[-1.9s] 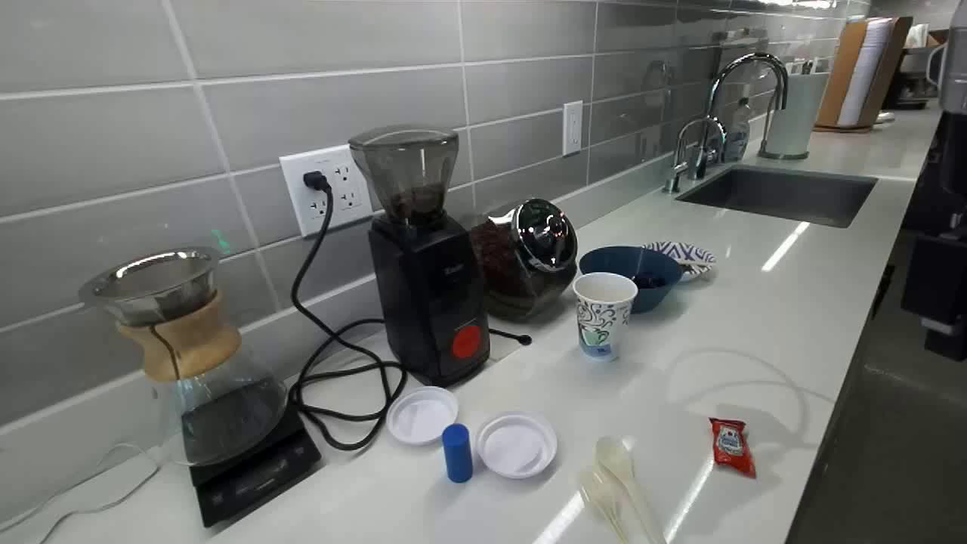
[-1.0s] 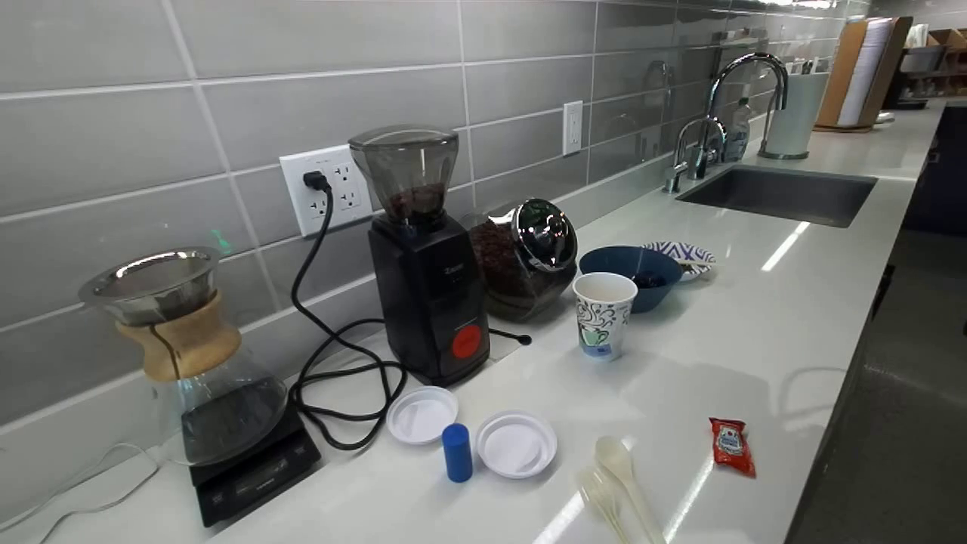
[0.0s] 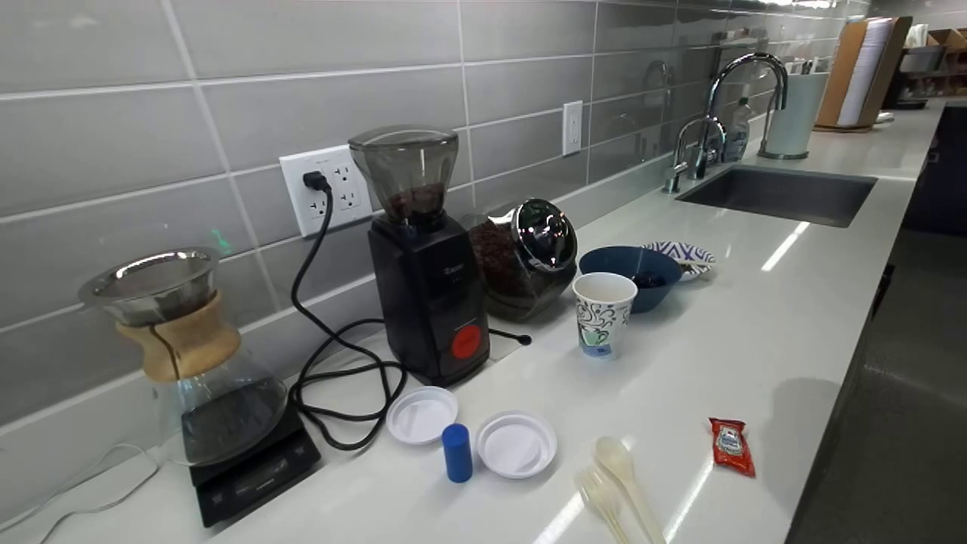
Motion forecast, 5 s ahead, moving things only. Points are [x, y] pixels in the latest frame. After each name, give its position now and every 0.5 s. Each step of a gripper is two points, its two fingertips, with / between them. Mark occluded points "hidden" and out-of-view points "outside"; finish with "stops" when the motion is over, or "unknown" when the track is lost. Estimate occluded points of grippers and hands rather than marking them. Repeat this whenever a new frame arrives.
black robot gripper: outside outside outside outside [890, 452]/[897, 462] [879, 447]/[886, 458] [863, 441]/[870, 452] [848, 435]/[854, 446] stops

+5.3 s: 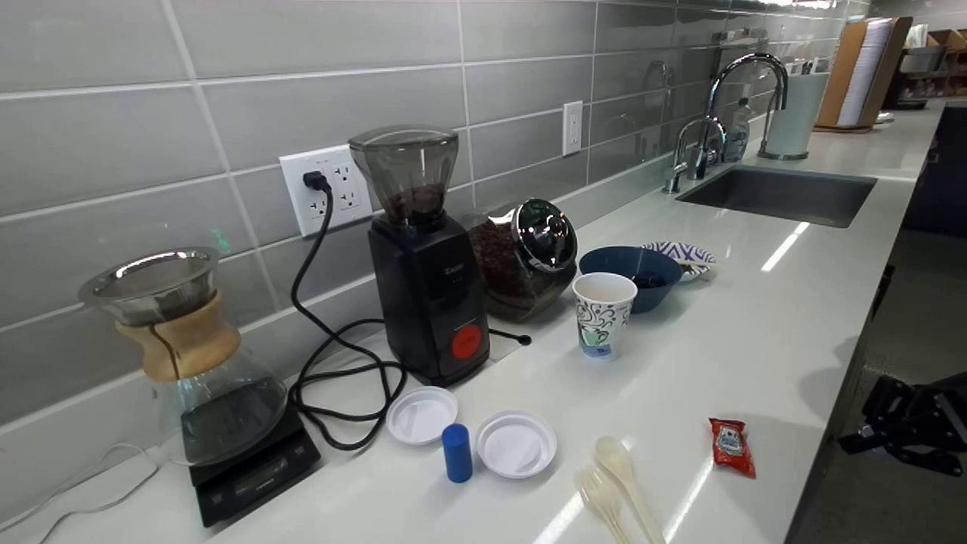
black robot gripper: [842, 438]/[848, 449] [839, 439]/[845, 450] [837, 439]/[843, 451] [835, 440]/[841, 452] [833, 441]/[840, 453] [834, 443]/[841, 455] [843, 446]/[850, 458] [881, 455]/[889, 467] [928, 445]/[940, 457] outside outside

